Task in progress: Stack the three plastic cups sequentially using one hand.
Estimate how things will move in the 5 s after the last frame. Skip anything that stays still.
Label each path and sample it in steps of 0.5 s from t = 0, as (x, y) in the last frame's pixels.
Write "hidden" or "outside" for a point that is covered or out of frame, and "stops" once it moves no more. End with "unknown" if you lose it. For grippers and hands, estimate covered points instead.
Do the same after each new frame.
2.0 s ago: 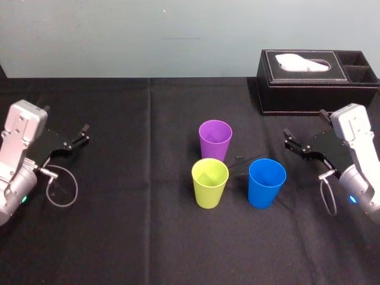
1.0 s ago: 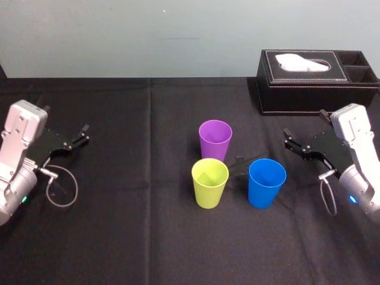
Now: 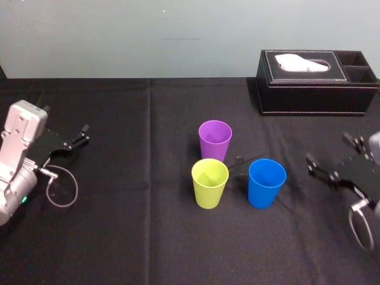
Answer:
blue plastic cup: (265, 182) (265, 182) (265, 182) (265, 182) (266, 182) (266, 182) (266, 181) (263, 176) (259, 144) (244, 119) (226, 108)
robot's right gripper: (329, 151) (325, 198) (293, 204) (280, 195) (270, 182) (264, 179) (264, 178) (265, 174) (265, 145) (245, 111) (221, 101)

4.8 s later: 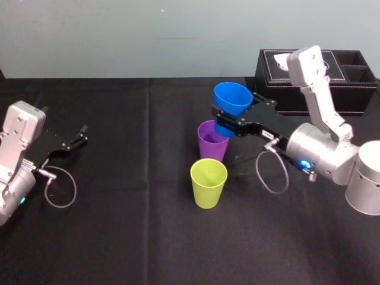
blue plastic cup: (231, 108) (220, 107) (217, 116) (215, 123) (215, 129) (215, 134) (215, 138) stops
robot's right gripper: (230, 105) (217, 104) (214, 111) (213, 121) (213, 123) (214, 124) (226, 113) (260, 147) (261, 196) (237, 197) (221, 189)

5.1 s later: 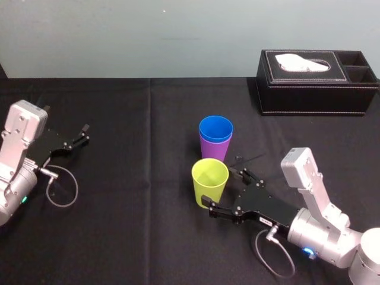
lime green plastic cup: (210, 182) (210, 182) (210, 182) (210, 182) (212, 180) (214, 153) (216, 120) (218, 95) (215, 103) (214, 109) (214, 115)
robot's right gripper: (219, 187) (213, 180) (208, 178) (207, 176) (207, 176) (215, 152) (221, 105) (217, 89) (215, 98) (213, 104) (212, 110)

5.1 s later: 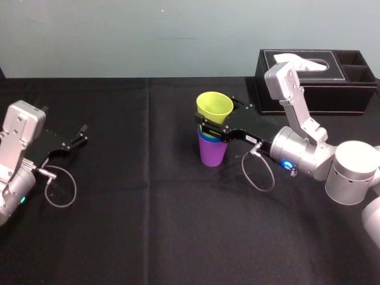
lime green plastic cup: (214, 116) (215, 123) (215, 132) stops
robot's right gripper: (211, 111) (211, 115) (212, 114) (220, 109) (255, 106) (261, 124) (258, 127) stops

